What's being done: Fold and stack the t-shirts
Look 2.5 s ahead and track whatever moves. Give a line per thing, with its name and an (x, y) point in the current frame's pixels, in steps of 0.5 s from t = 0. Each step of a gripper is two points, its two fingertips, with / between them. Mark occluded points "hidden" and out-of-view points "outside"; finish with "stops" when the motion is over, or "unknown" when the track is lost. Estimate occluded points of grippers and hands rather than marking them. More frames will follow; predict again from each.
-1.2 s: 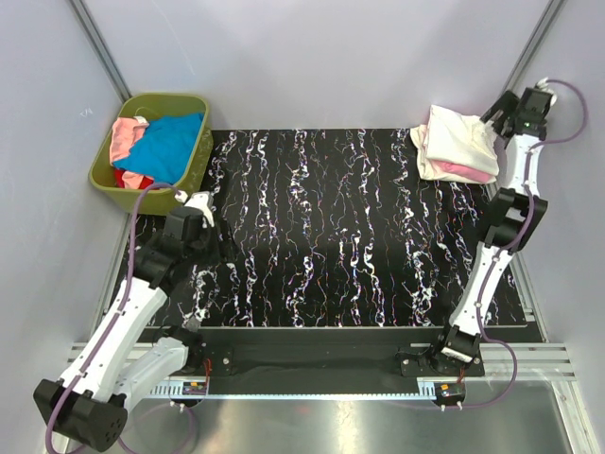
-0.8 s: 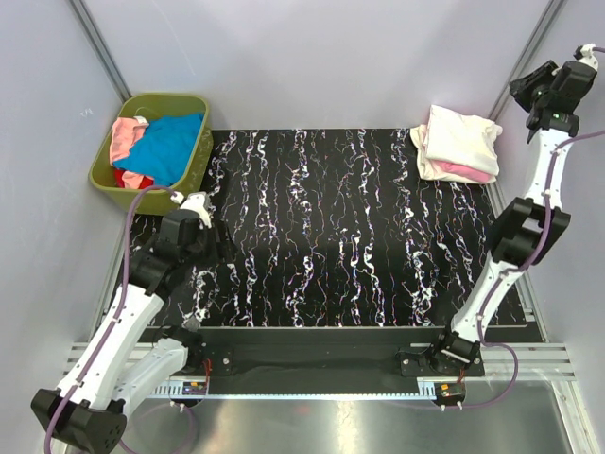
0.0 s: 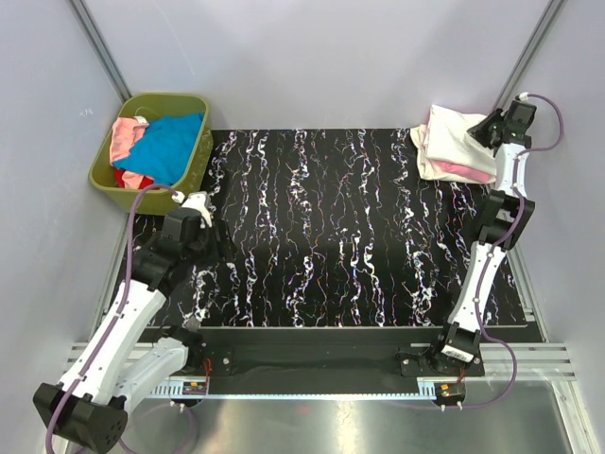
robot's right gripper: (470, 131)/(472, 134) (487, 125)/(492, 129) (485, 112)/(502, 126) (484, 64)/(508, 87) (344, 213)/(370, 220) (336, 249)/(359, 253)

